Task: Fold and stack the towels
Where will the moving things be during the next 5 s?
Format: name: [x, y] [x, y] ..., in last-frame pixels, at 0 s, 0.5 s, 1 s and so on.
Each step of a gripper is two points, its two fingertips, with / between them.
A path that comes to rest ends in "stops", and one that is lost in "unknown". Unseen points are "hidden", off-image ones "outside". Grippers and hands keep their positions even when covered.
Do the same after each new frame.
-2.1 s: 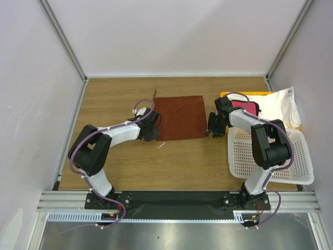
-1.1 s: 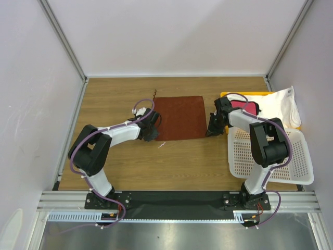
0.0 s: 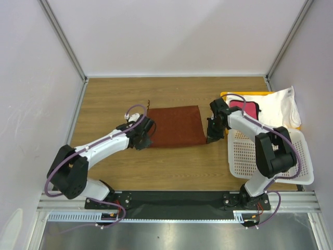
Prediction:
robot's left gripper: [147, 146]/[147, 146] [143, 148]/[143, 148] [143, 136]/[143, 136] [144, 128]/[144, 128] [145, 126]/[145, 126] [145, 122]/[145, 122] [144, 123]/[144, 123] [141, 129]/[141, 129] [141, 143]/[141, 143] [142, 133]/[142, 133] [143, 126]/[143, 126]
robot's right gripper: [208, 142]/[208, 142] [208, 144]/[208, 144] [208, 131]/[208, 131] [206, 122]/[206, 122] [205, 121]/[205, 121] [204, 117]/[204, 117] [202, 117]/[202, 117] [205, 126]/[205, 126] [208, 140]/[208, 140] [207, 127]/[207, 127] [205, 121]/[205, 121]

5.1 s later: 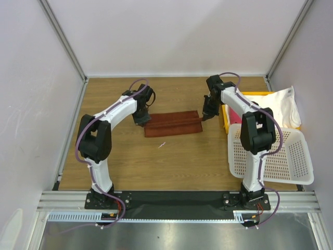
brown towel: [173, 124] [173, 123] [171, 123] [169, 123] [168, 123] [168, 123] [169, 123] [168, 122] [167, 121] [165, 122] [164, 122]
robot's left gripper: [143, 126]/[143, 126] [143, 124]/[143, 124] [136, 120]/[141, 119] [135, 117]/[148, 112] [145, 127]/[158, 117] [154, 126]/[165, 115] [154, 128]/[164, 118] [154, 129]/[163, 118] [152, 130]/[162, 119] [151, 130]/[160, 119] [143, 121]/[156, 111]
robot's right gripper: [204, 120]/[204, 120] [204, 118]/[204, 118] [201, 112]/[206, 113] [197, 106]/[204, 108] [187, 107]/[195, 113] [174, 103]/[181, 112] [173, 114]/[182, 126] [174, 110]/[182, 122] [173, 104]/[179, 115] [169, 94]/[174, 104] [174, 87]/[182, 94]

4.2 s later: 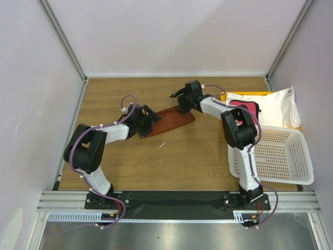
brown towel: [166, 121] [165, 122] [163, 122] [162, 122] [162, 122] [162, 122] [162, 122] [162, 122] [159, 124] [155, 124] [156, 122]
robot's left gripper: [152, 130]/[161, 119] [149, 131]/[159, 120] [137, 118]/[150, 109] [132, 131]/[144, 121] [134, 133]/[146, 124] [134, 135]/[146, 127] [136, 135]/[147, 127] [136, 134]/[145, 127] [139, 133]/[139, 133] [130, 127]/[130, 127] [138, 115]/[138, 115]
robot's right gripper: [171, 97]/[176, 108] [166, 87]/[172, 96] [183, 94]/[193, 100] [183, 108]/[187, 109] [180, 109]/[187, 111] [179, 109]/[188, 109] [179, 109]/[189, 110] [179, 109]/[188, 110] [177, 114]/[185, 114] [170, 121]/[176, 121] [168, 122]/[174, 123]

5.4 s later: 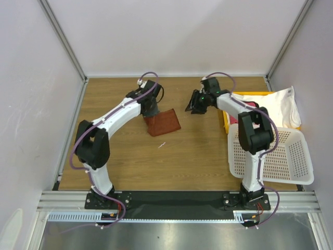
brown towel: [162, 122] [163, 123] [164, 123] [166, 122] [168, 122] [168, 122] [169, 121] [169, 121] [169, 121] [173, 121] [175, 121]
robot's left gripper: [153, 115]/[153, 115] [165, 122]/[165, 122] [169, 119]/[169, 119] [172, 119]/[172, 119] [174, 118]/[174, 118] [177, 117]/[177, 117] [174, 119]/[184, 117] [144, 118]/[155, 112] [151, 120]/[161, 114] [153, 117]/[163, 112] [151, 116]/[161, 111]
robot's right gripper: [185, 111]/[191, 113] [198, 112]/[203, 115] [198, 115]/[203, 118] [187, 119]/[190, 121] [184, 122]/[186, 123] [183, 125]/[184, 125] [186, 123]/[188, 123] [181, 109]/[182, 109] [177, 120]/[178, 120] [182, 120]/[185, 120] [180, 110]/[189, 111]

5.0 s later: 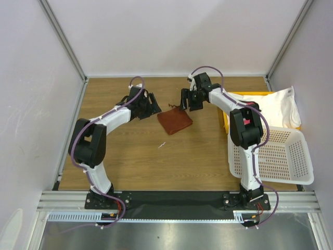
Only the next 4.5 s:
brown towel: [175, 121] [175, 120] [178, 119] [197, 110] [231, 100] [241, 109] [247, 111] stops
robot's left gripper: [150, 115]/[161, 111] [144, 120]/[156, 116] [141, 124]/[152, 120] [140, 122]/[152, 117] [138, 111]/[151, 107] [134, 110]/[146, 106] [133, 110]/[145, 106] [129, 106]/[144, 101] [113, 85]/[132, 82] [100, 122]/[118, 119]
robot's right gripper: [180, 110]/[190, 110] [182, 115]/[191, 114] [184, 116]/[184, 116] [202, 97]/[202, 97] [241, 92]/[241, 92] [246, 105]/[246, 105] [257, 106]/[257, 106] [257, 95]/[276, 97] [258, 87]/[278, 92] [248, 117]/[266, 124]

